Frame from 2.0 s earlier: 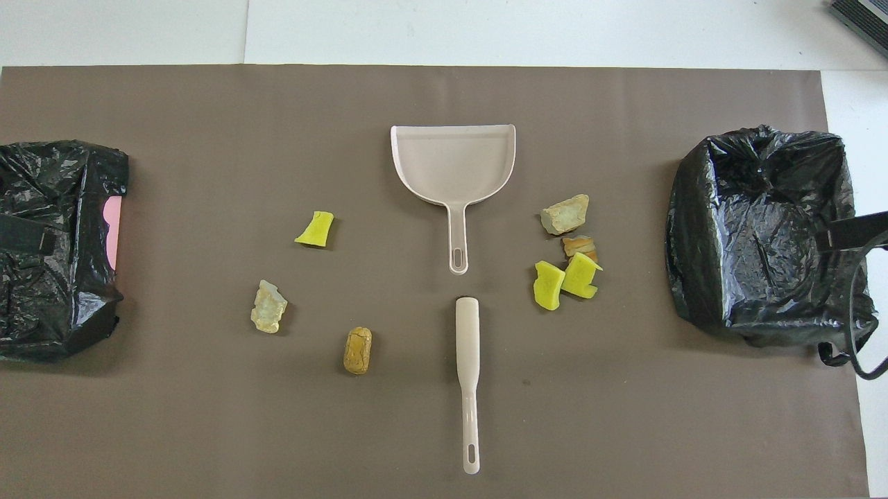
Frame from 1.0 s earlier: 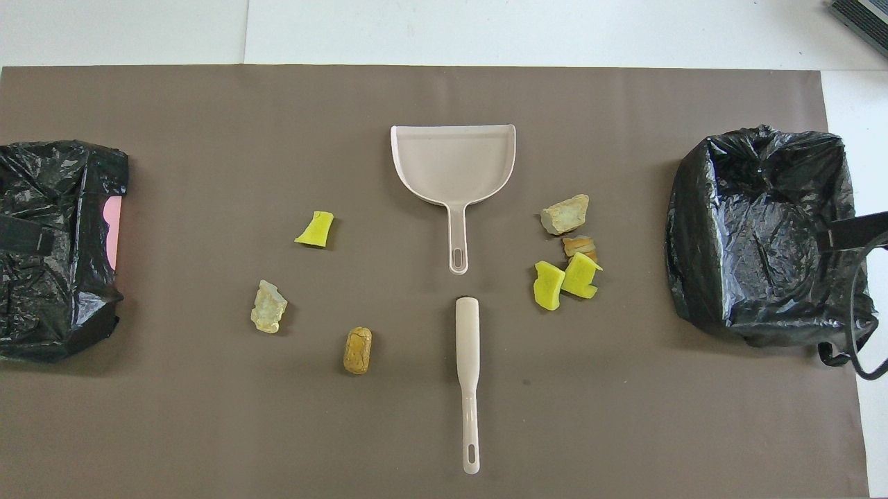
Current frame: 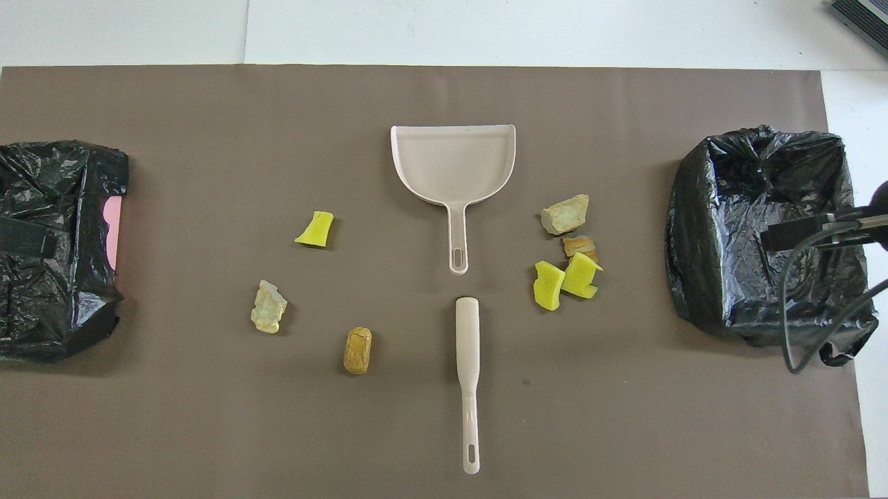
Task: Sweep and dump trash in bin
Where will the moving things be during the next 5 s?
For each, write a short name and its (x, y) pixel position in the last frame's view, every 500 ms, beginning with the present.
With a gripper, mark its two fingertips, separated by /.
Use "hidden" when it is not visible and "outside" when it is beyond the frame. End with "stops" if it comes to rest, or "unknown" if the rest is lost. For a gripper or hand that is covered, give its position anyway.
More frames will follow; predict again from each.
beige dustpan: (454, 173) (454, 173) (454, 173) (454, 173) (454, 173) (454, 173) (454, 173) (456, 172) (467, 153) (484, 194) (468, 236)
beige hand brush: (469, 380) (469, 380) (469, 380) (469, 380) (469, 380) (469, 380) (466, 380) (460, 379) (367, 384) (336, 396) (299, 384)
robot's left gripper: (51, 253)/outside (207, 322)/(128, 308) (366, 371)/(300, 361) (447, 416)/(389, 409) (484, 420)/(430, 417) (489, 418)/(442, 415) (472, 416)/(458, 415) (442, 428)/(427, 428) (375, 415)/(359, 418) (355, 425)/(340, 432) (302, 401)/(289, 411)
robot's right gripper: (816, 223)/(744, 233) (705, 200)/(643, 213) (607, 204)/(552, 212) (551, 208)/(499, 212) (502, 215)/(451, 217) (490, 219)/(440, 221) (470, 222)/(451, 222) (478, 213)/(462, 215) (514, 202)/(497, 209) (554, 225)/(542, 239) (538, 281)/(532, 298)

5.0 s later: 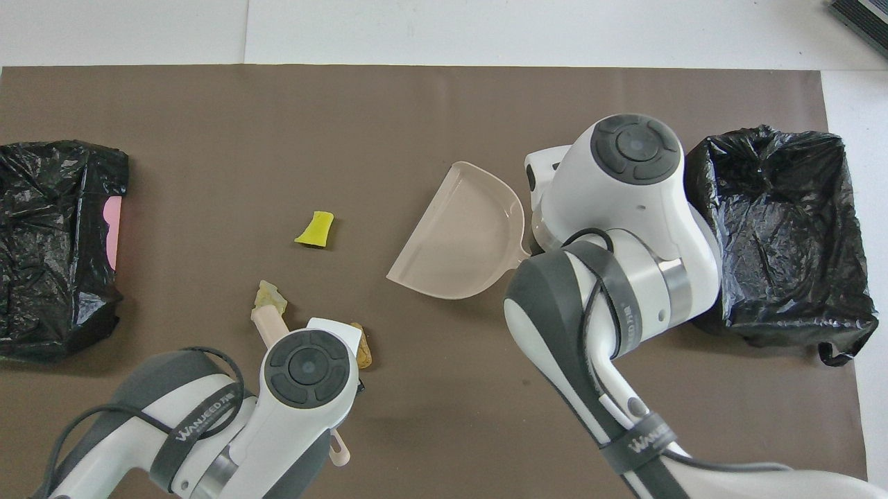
beige dustpan: (468, 236) (475, 275) (459, 291) (436, 299) stops
beige hand brush: (300, 384) (269, 380) (274, 388) (327, 409) (362, 414) (387, 380) (365, 363) (289, 317) (257, 311) (296, 336) (361, 359)
pale pastry piece with ridged crust: (268, 308) (268, 308) (272, 304) (304, 287) (304, 287) (304, 287) (304, 287) (304, 287) (305, 287) (320, 288) (386, 298)
small brown bread roll: (358, 345) (356, 346) (355, 347) (355, 347) (359, 342) (397, 311) (423, 302) stops
robot's left gripper: (303, 401)/(289, 411) (290, 410)/(277, 419) (347, 407)/(332, 413) (343, 436)/(328, 442) (401, 433)/(388, 444) (414, 409)/(400, 413) (372, 397)/(356, 397) (282, 338)/(267, 338) (260, 345)/(245, 348) (309, 364)/(295, 368) (374, 396)/(359, 397)
robot's right gripper: (538, 280)/(532, 298) (531, 293)/(527, 311) (510, 299)/(507, 317) (502, 299)/(500, 316) stops

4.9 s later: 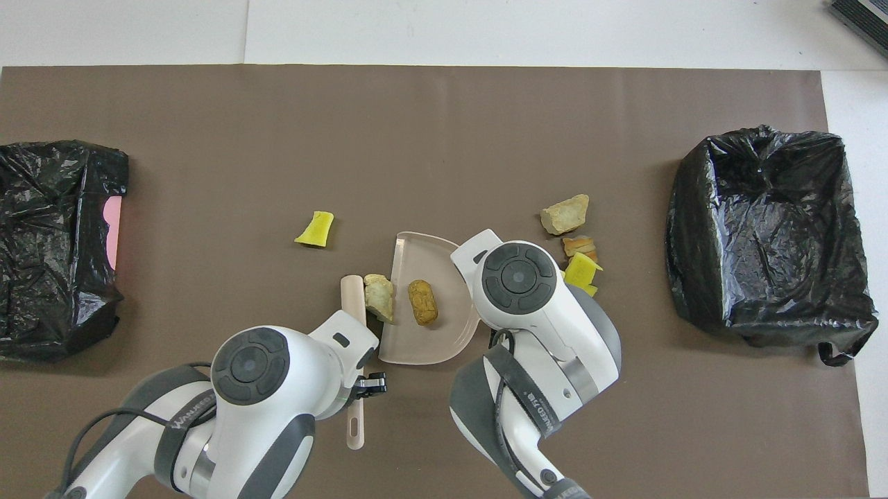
beige dustpan: (436, 299) (436, 299) (436, 299) (436, 299) (436, 299) (436, 299) (436, 299) (436, 299) (436, 299) (454, 286) (485, 265)
beige hand brush: (354, 358) (399, 366) (337, 318) (283, 266) (263, 246) (293, 274) (347, 317) (374, 340) (347, 331) (337, 329) (343, 333)
yellow sponge wedge: (316, 230) (316, 230) (316, 230) (316, 230) (316, 230) (340, 247) (388, 279) (415, 298) (393, 288) (407, 271) (435, 247)
pale pastry piece with ridged crust: (379, 298) (424, 298) (411, 296) (405, 295) (405, 295) (405, 295) (417, 304) (433, 318) (414, 312) (432, 300) (459, 278)
small brown bread roll: (423, 302) (445, 305) (445, 305) (445, 305) (445, 305) (445, 305) (450, 308) (458, 315) (458, 315) (476, 304) (506, 286)
robot's left gripper: (364, 389)/(350, 391) (407, 400)/(392, 400) (344, 359)/(329, 360) (276, 296)/(262, 292) (247, 273)/(234, 266) (271, 301)/(258, 294) (345, 351)/(332, 345) (374, 382)/(360, 377) (346, 365)/(332, 362) stops
robot's right gripper: (502, 299)/(500, 316) (502, 299)/(500, 316) (502, 299)/(500, 316) (502, 299)/(499, 316) (502, 299)/(499, 316) (502, 299)/(499, 316) (502, 299)/(499, 316) (502, 299)/(499, 316) (502, 299)/(499, 316) (519, 292)/(516, 309) (555, 276)/(550, 294)

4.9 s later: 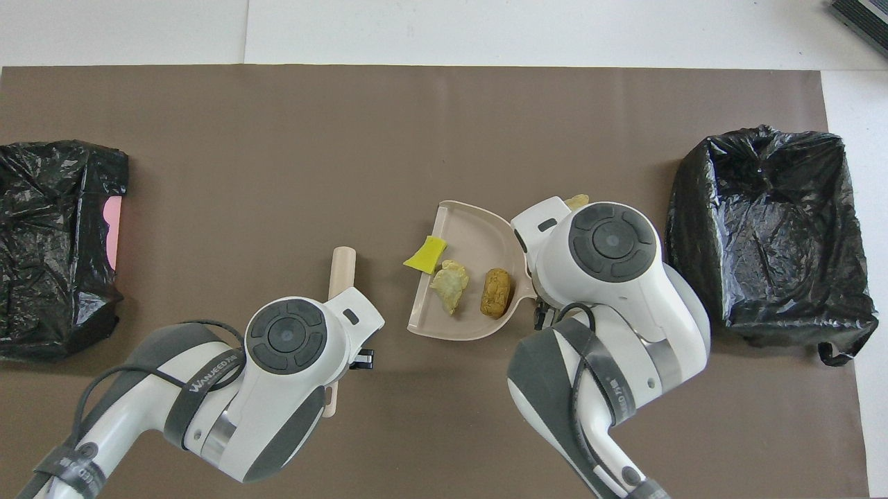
beige dustpan: (475, 273) (539, 225) (622, 195) (711, 200) (793, 214) (843, 231) (851, 233) (848, 238) (854, 241) (874, 249) (790, 221)
beige hand brush: (336, 328) (380, 354) (410, 426) (418, 445) (423, 456) stops
yellow sponge wedge: (426, 255) (483, 206) (582, 181) (686, 194) (777, 212) (816, 224) (795, 225) (760, 238) (760, 240) (760, 240) hidden
pale pastry piece with ridged crust: (450, 286) (512, 240) (600, 222) (703, 233) (796, 246) (841, 254) (823, 257) (778, 272) (748, 280) stops
small brown bread roll: (495, 292) (561, 249) (642, 224) (732, 227) (818, 234) (874, 240) (864, 237) (816, 252) (792, 275) (805, 292) (809, 297)
robot's left gripper: (341, 361)/(326, 360) (384, 382)/(369, 383) (419, 463)/(404, 464) outside outside (444, 470)/(394, 469) (434, 372)/(375, 367) (327, 286)/(262, 271) (192, 244)/(109, 225) (84, 222)/outside (44, 239)/outside
robot's right gripper: (548, 280)/(543, 298) (620, 239)/(615, 258) (704, 218)/(699, 236) (770, 210)/(766, 229) outside outside outside outside outside outside outside

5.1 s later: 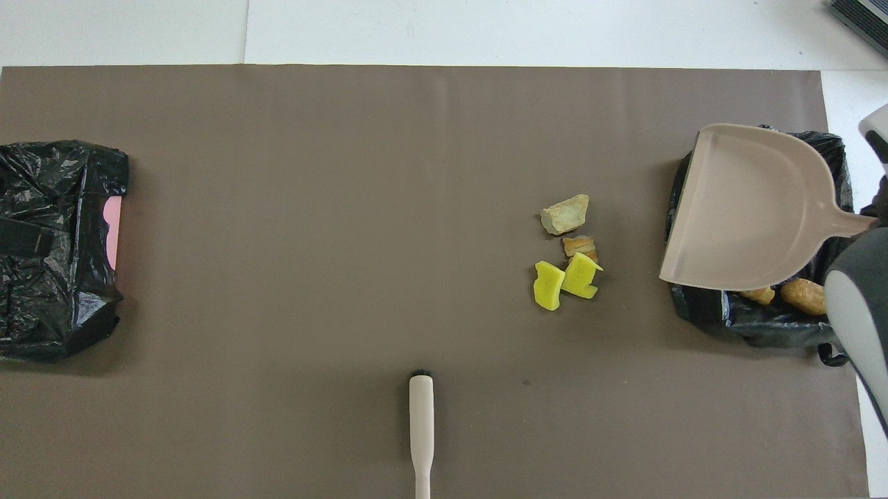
beige dustpan: (756, 209) (589, 207) (486, 202) (436, 201) (425, 197) stops
robot's left gripper: (39, 245)/outside (39, 252)/outside (50, 264)/outside (51, 263)/outside (53, 259)/outside (55, 260)/outside (54, 259)/outside (108, 244)/(26, 228) (279, 243)/(209, 230) (394, 256)/(334, 252) (446, 261)/(392, 260)
robot's right gripper: (863, 214)/(856, 237) (659, 248)/(643, 263) (519, 259)/(501, 266) (450, 256)/(433, 258) (441, 245)/(423, 246) (444, 244)/(414, 245) (469, 270)/(415, 276) (466, 381)/(406, 394) (443, 476)/(386, 490) outside (442, 493)/outside

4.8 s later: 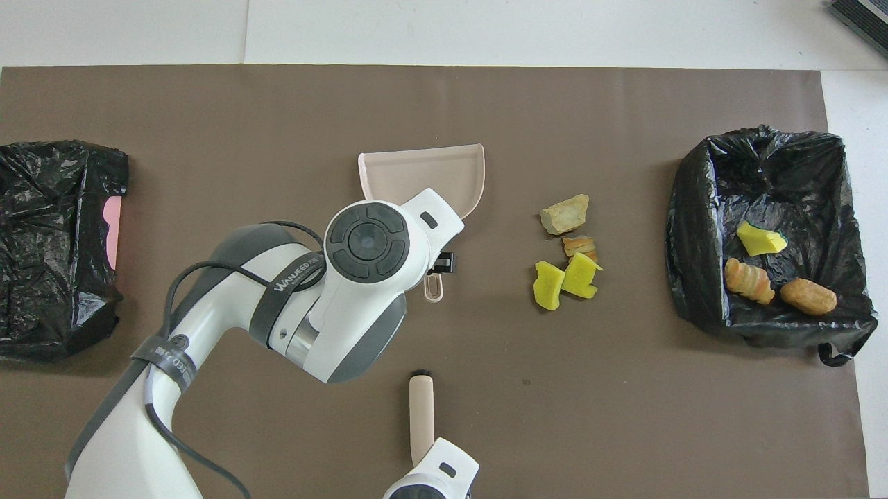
beige dustpan: (423, 194) (423, 194) (423, 194) (426, 188) (426, 194) (430, 220) (436, 252) (440, 278) (439, 287) stops
beige hand brush: (422, 455) (415, 456) (416, 449) (466, 438) (527, 407) (609, 352) (641, 318) (603, 319) (534, 332) (502, 332) (570, 284)
yellow-green sponge piece: (548, 286) (548, 286) (548, 286) (548, 286) (548, 286) (548, 286) (548, 286) (534, 289) (472, 294) (439, 307) (433, 307)
notched yellow sponge piece: (581, 276) (581, 276) (581, 276) (581, 276) (581, 276) (581, 276) (581, 276) (566, 281) (501, 288) (462, 285) (453, 280)
small orange pastry piece: (580, 249) (580, 249) (580, 249) (580, 249) (580, 249) (580, 249) (580, 249) (564, 253) (503, 262) (442, 271) (424, 271)
robot's left gripper: (435, 264)/(380, 261) (451, 258)/(399, 261) (447, 260)/(404, 263) (435, 254)/(418, 255) (401, 256)/(385, 249) (372, 271)/(361, 257) (364, 285)/(359, 269) (367, 306)/(363, 289) (367, 317)/(363, 300) stops
robot's right gripper: (449, 498)/outside (429, 493)/(414, 496) (430, 486)/(415, 489) (474, 480)/(459, 485) (544, 450)/(528, 455) (618, 390)/(602, 392) (675, 341)/(659, 342) (615, 346)/(601, 348) (544, 366)/(531, 367) (494, 366)/(480, 366) (571, 327)/(555, 330)

